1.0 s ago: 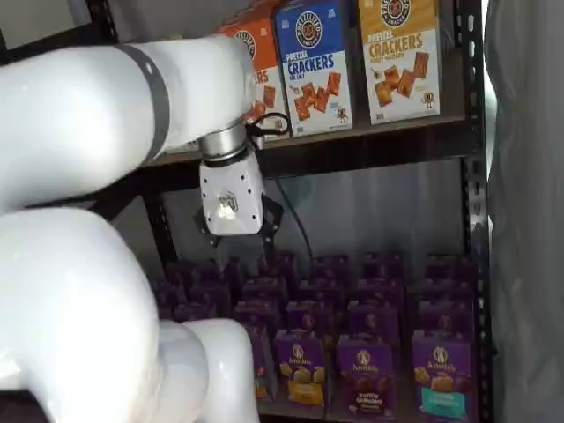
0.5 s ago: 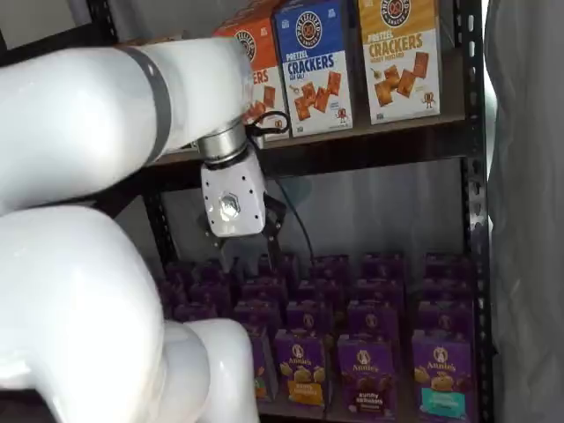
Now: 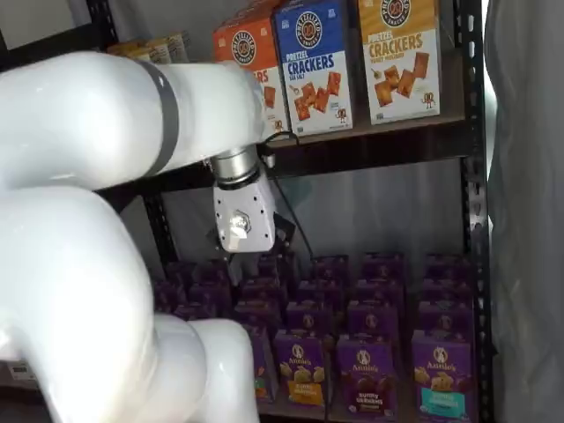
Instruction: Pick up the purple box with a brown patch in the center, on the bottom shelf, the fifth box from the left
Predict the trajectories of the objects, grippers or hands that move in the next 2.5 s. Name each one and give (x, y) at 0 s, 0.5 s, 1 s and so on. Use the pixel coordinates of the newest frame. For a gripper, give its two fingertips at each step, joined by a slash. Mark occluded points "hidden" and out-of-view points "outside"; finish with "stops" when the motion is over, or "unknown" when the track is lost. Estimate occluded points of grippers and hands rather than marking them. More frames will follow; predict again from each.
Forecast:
gripper: (240, 278)/(282, 277) (258, 302)/(298, 301) (271, 327)/(310, 328) (286, 350)/(324, 351) (299, 360)/(336, 360) (305, 364)/(341, 365)

